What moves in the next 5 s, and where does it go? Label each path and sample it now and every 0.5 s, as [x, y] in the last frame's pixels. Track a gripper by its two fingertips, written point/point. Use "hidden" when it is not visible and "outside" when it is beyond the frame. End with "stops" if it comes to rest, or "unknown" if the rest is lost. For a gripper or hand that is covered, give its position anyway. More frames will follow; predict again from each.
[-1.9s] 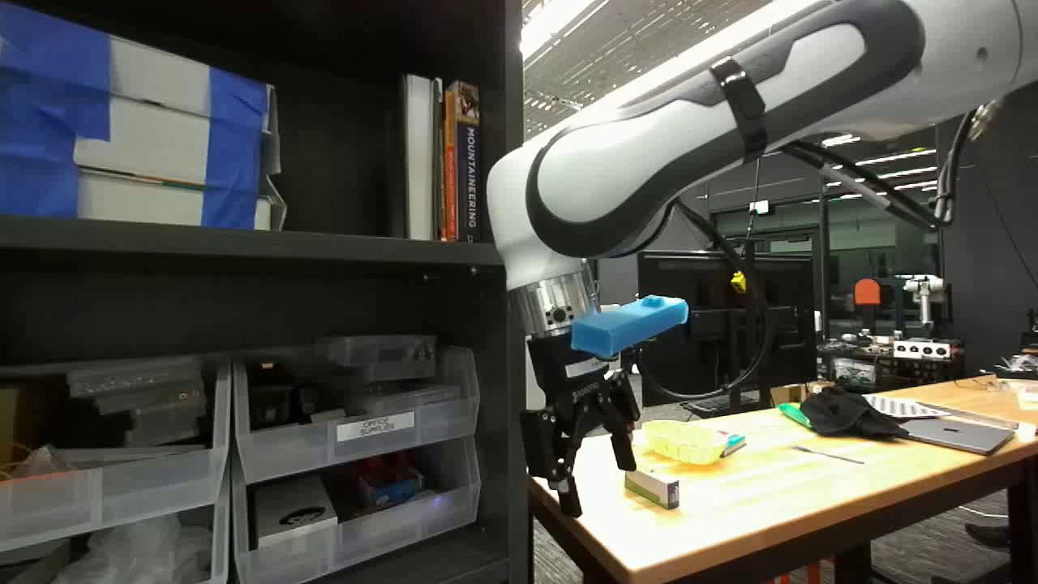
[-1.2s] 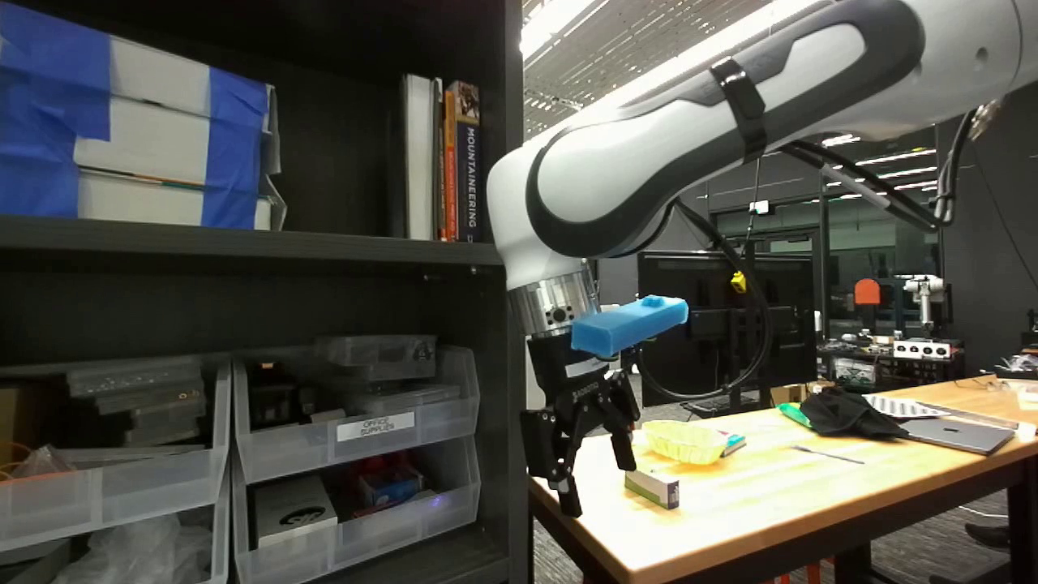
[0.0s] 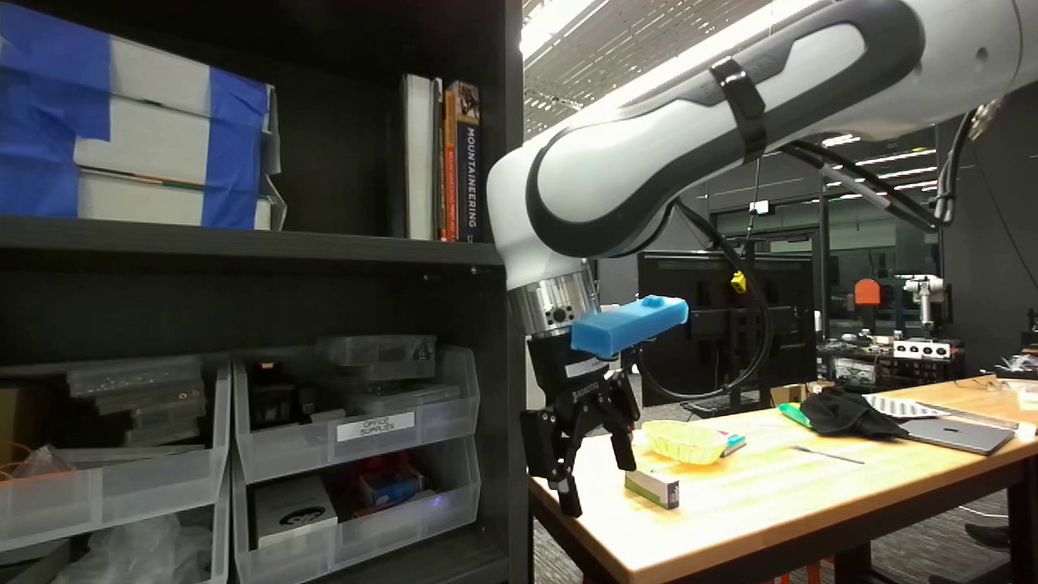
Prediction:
black two-finger gripper: [573, 513]/[628, 469] [562, 496]/[622, 460] [551, 480]/[616, 451] [573, 451]/[636, 431] [591, 445]/[654, 427] [604, 440]/[666, 425] [606, 435]/[664, 424] [608, 432]/[665, 424] stops

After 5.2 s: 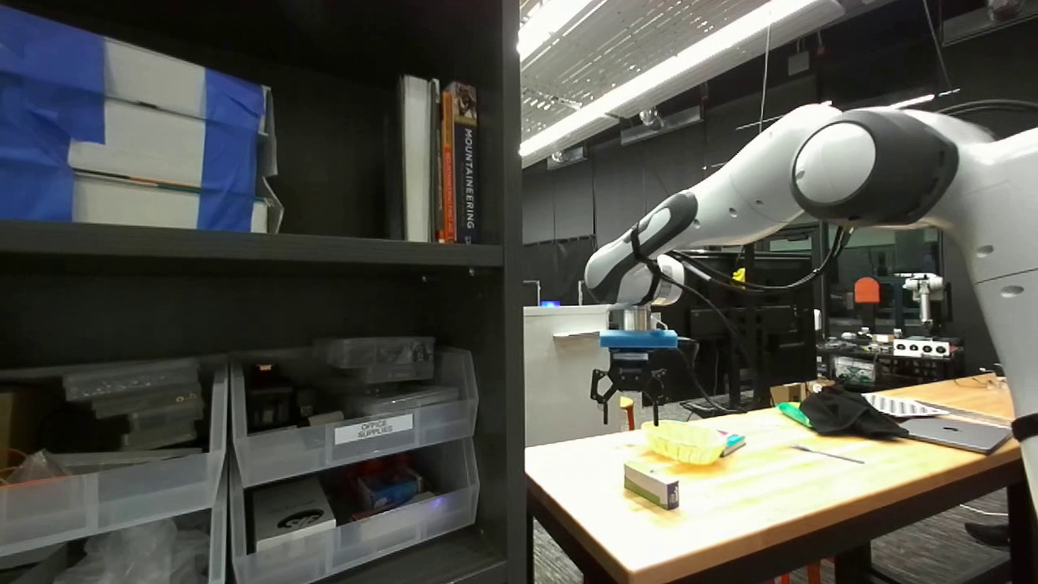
black two-finger gripper: [605, 423]/[657, 427] [612, 422]/[662, 428] [626, 426]/[674, 427] [634, 431]/[680, 428] [648, 444]/[693, 437] [646, 456]/[690, 449] [635, 461]/[679, 457] stops

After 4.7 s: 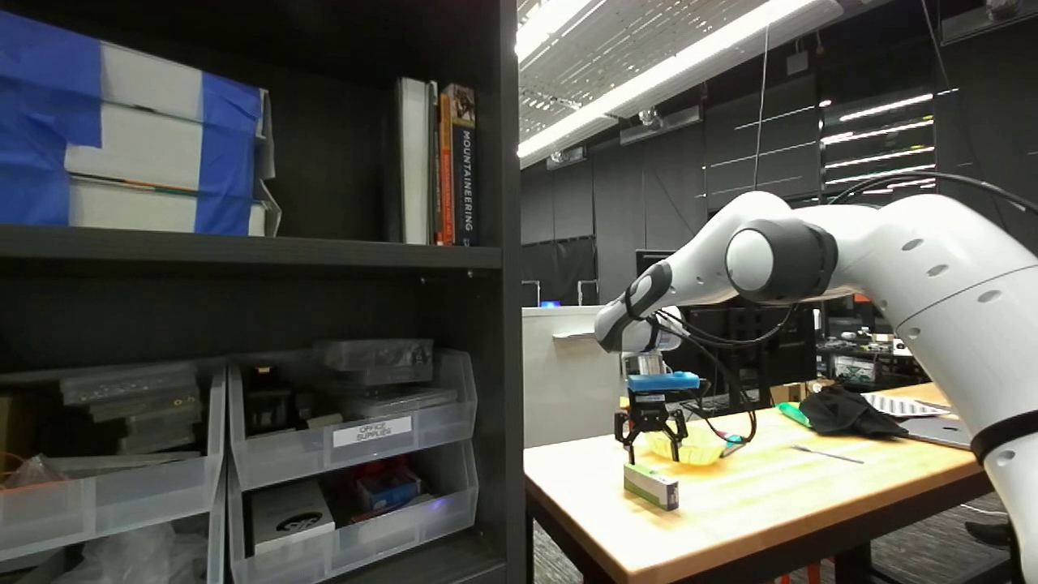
black two-finger gripper: [633, 464]/[676, 461] [633, 467]/[675, 462] [638, 465]/[680, 461] [642, 464]/[684, 460] [638, 470]/[682, 468] [635, 476]/[679, 474] [634, 477]/[676, 475] [633, 477]/[673, 476] [626, 478]/[668, 478] [629, 484]/[670, 483] [631, 490]/[671, 488]

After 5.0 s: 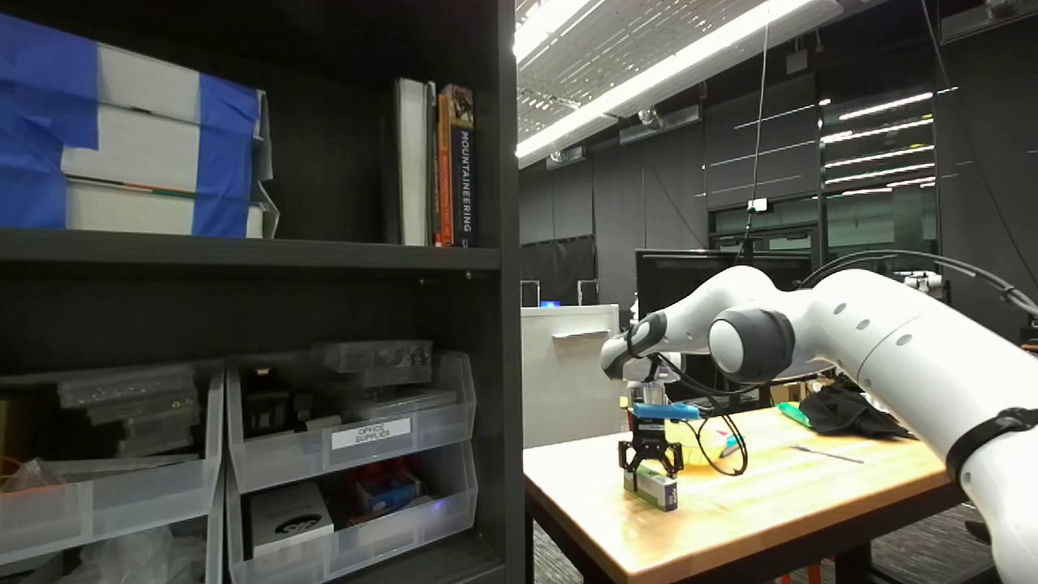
small green, white and blue box: [654, 487] [654, 487] [653, 480] [652, 463] [658, 444] [669, 438] [687, 438] [703, 438] [708, 434] [716, 422] [720, 413]
black two-finger gripper: [631, 490]/[671, 488] [639, 490]/[666, 488] [642, 483]/[662, 482] [642, 465]/[663, 463] [649, 446]/[669, 445] [661, 443]/[679, 440] [680, 444]/[697, 441] [697, 445]/[713, 441] [703, 442]/[719, 438] [711, 430]/[727, 425] [714, 421]/[730, 417]

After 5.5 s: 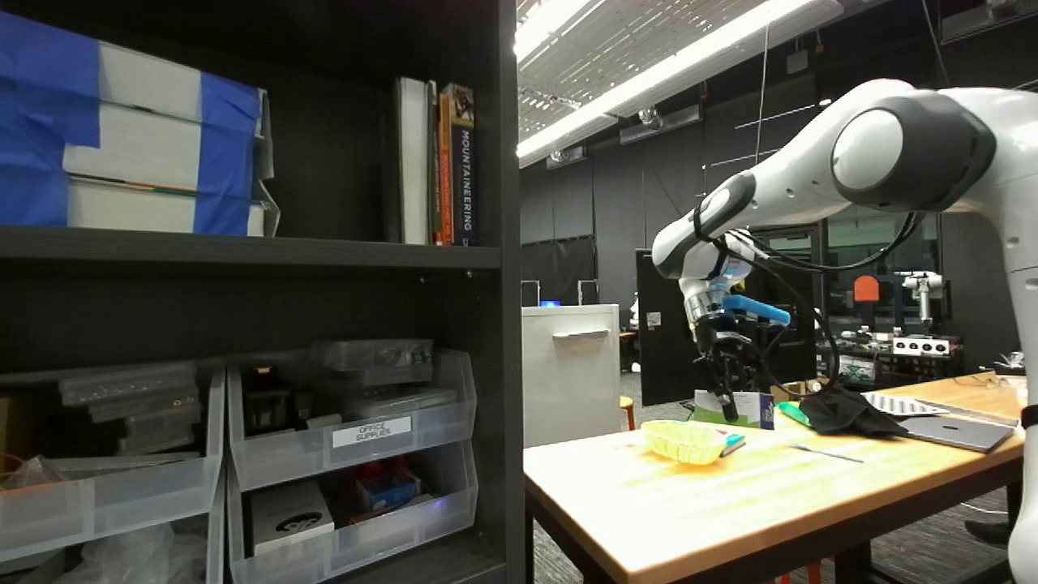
small green, white and blue box: [733, 409] [735, 415] [738, 420] [746, 425] [780, 426] [812, 435] [830, 438] [815, 448] [780, 469] [792, 462] [804, 455]
black two-finger gripper: [730, 419]/[744, 414] [733, 425]/[747, 420] [737, 432]/[750, 426] [747, 438]/[759, 431] [782, 439]/[793, 433] [817, 448]/[826, 441] [840, 452]/[846, 444] [825, 462]/[832, 453] [786, 483]/[796, 474] [798, 476]/[807, 467] [810, 469]/[818, 461]

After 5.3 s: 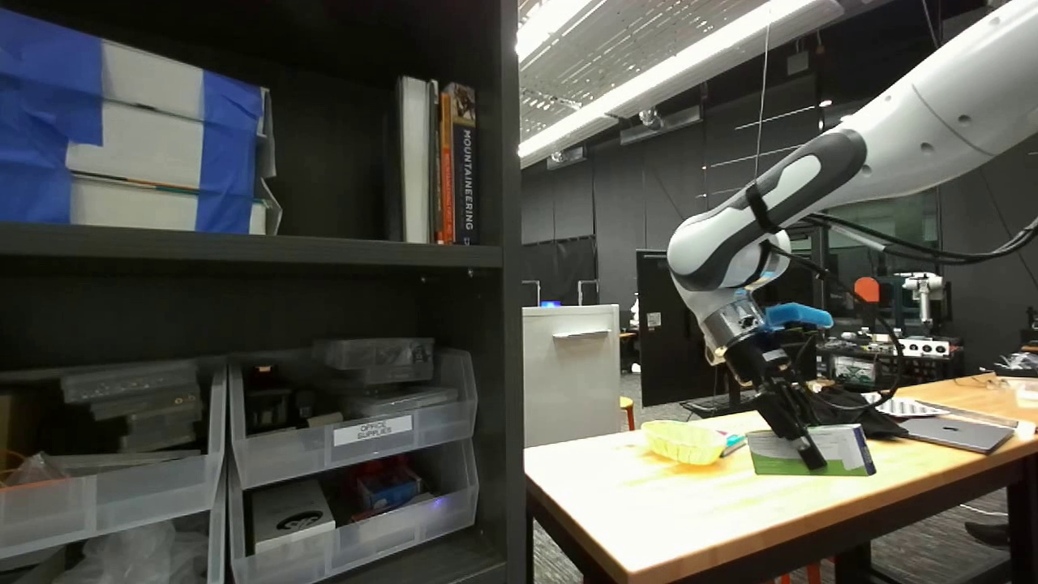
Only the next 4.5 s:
small green, white and blue box: [811, 451] [828, 452] [851, 475] hidden hidden hidden hidden [624, 582] [598, 572] [571, 560]
black two-finger gripper: [816, 466]/[824, 457] [836, 469]/[843, 460] [863, 492]/[869, 481] [902, 549]/[913, 544] [888, 582]/[908, 582] [813, 582]/[843, 582] [722, 582]/[758, 582] [630, 582]/[674, 582] [579, 578]/[621, 582] [534, 571]/[574, 579]

